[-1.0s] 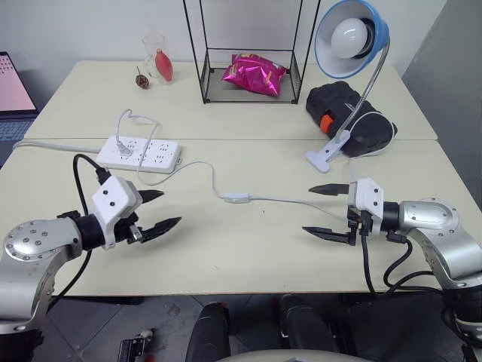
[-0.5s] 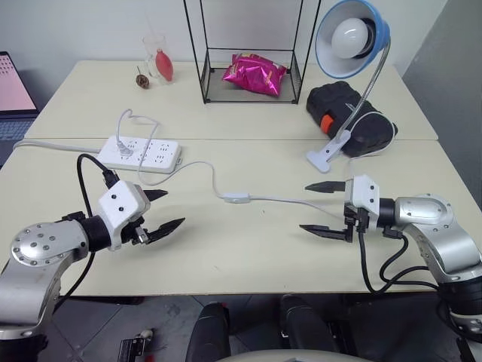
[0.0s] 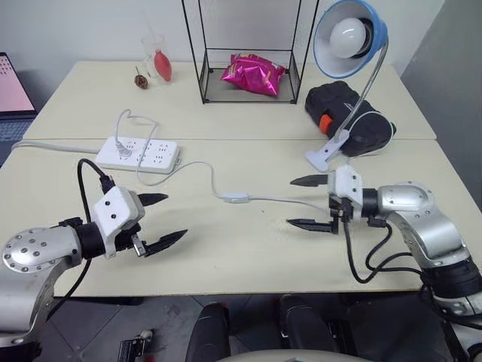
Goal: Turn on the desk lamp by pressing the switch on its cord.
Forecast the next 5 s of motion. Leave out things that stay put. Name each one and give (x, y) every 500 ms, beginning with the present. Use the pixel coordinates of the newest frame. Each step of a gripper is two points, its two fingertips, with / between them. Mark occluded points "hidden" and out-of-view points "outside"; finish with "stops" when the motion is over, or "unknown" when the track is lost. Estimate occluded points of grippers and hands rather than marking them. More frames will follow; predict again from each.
left gripper: (169, 196)/(188, 229) (172, 200)/(190, 234) (176, 204)/(192, 239) (184, 201)/(199, 237) (201, 192)/(213, 227) (218, 182)/(227, 217) (224, 190)/(229, 216) (227, 197)/(230, 211) (230, 198)/(232, 208) (219, 194)/(224, 223) (199, 198)/(208, 230)
right gripper: (290, 183)/(286, 220) (270, 185)/(267, 215) (250, 187)/(249, 210) (241, 192)/(240, 207) (239, 194)/(238, 207) (236, 196)/(236, 207) (237, 197)/(237, 207) (238, 197)/(239, 207) (240, 197)/(240, 207) (238, 198)/(238, 207) (251, 189)/(252, 202)

